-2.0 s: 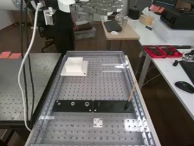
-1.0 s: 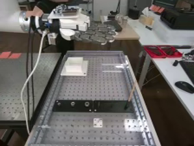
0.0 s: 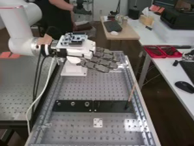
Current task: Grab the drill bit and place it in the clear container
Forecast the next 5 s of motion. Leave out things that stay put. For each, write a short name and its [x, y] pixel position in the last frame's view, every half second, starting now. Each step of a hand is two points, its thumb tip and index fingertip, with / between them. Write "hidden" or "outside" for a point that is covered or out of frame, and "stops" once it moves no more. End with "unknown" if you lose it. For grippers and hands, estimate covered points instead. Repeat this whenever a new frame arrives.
five-fingered robot hand: [96, 48]/[115, 55] [102, 62]/[114, 66] [105, 74]/[115, 74] [108, 85]/[117, 84] [110, 92]/[119, 91] [111, 97]/[119, 96] [113, 100]/[120, 98] stops

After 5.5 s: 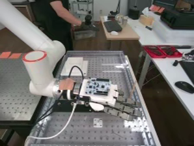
five-fingered robot hand: [114, 100]/[119, 99] [114, 100]/[119, 99] [114, 100]/[118, 99] [114, 101]/[119, 99] [116, 98]/[120, 97] [117, 83]/[121, 81] [116, 54]/[120, 53] [115, 32]/[119, 30] [114, 32]/[118, 30] [113, 35]/[117, 33] [115, 49]/[119, 48]

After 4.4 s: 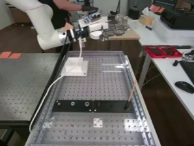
five-fingered robot hand: [113, 32]/[116, 30] [115, 47]/[119, 46] [115, 59]/[119, 58] [115, 61]/[118, 60] [114, 62]/[119, 61] [113, 59]/[124, 54] [110, 46]/[124, 44] [102, 36]/[119, 34] [97, 36]/[116, 37] [96, 31]/[117, 33] [95, 27]/[115, 28]

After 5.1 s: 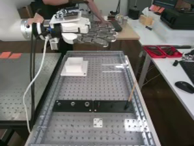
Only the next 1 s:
five-fingered robot hand: [95, 26]/[114, 27] [93, 25]/[112, 24] [88, 23]/[108, 23]

